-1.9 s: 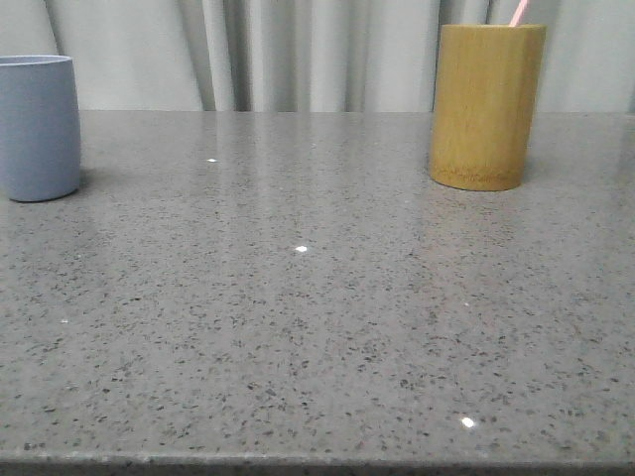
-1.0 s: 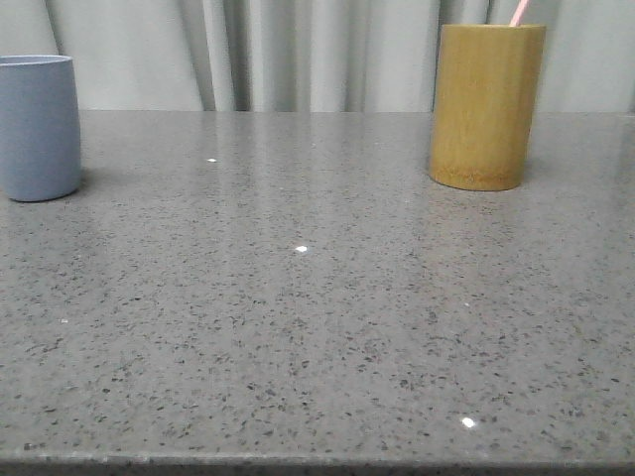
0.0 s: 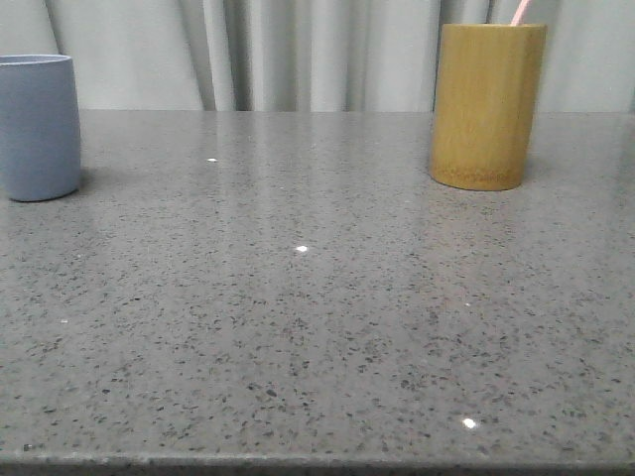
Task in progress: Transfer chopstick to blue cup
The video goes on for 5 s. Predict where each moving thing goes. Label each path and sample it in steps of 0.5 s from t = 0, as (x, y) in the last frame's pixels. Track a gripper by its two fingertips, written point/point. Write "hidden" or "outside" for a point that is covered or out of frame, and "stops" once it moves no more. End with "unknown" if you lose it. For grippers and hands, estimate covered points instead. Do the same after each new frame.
blue cup: (35, 128) (35, 128) (35, 128) (35, 128) (35, 128) (70, 105) (129, 67) (216, 84) (277, 129) stops
black gripper: outside outside outside outside (20, 87)/(2, 97) outside outside (244, 83)/(228, 90) (255, 87)/(238, 94) (255, 87)/(238, 94) outside

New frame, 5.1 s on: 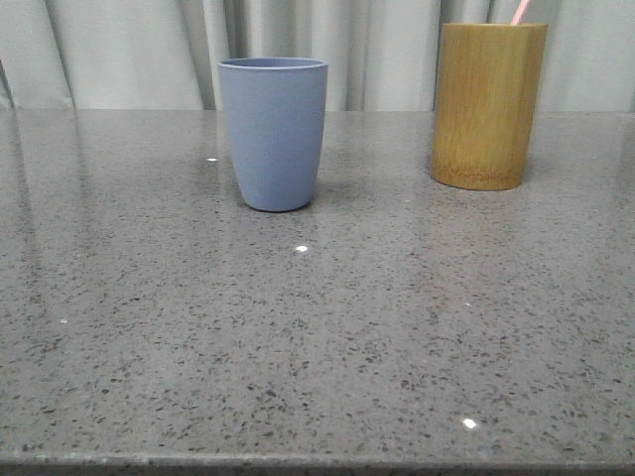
pink chopstick: (503, 50) (503, 50) (503, 50) (503, 50) (503, 50) (503, 50) (503, 50) (503, 50) (503, 50) (509, 49) (524, 47)
bamboo holder: (486, 106) (486, 106) (486, 106) (486, 106) (486, 106) (486, 106) (486, 106) (486, 106) (486, 106) (490, 106) (499, 105)

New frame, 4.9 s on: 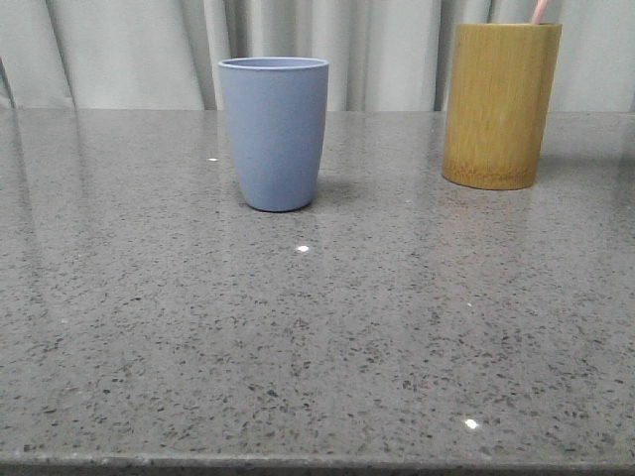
pink chopstick: (524, 48) (525, 43) (494, 10) hidden hidden hidden (289, 32) (297, 46) (282, 55) (265, 58) (265, 58)

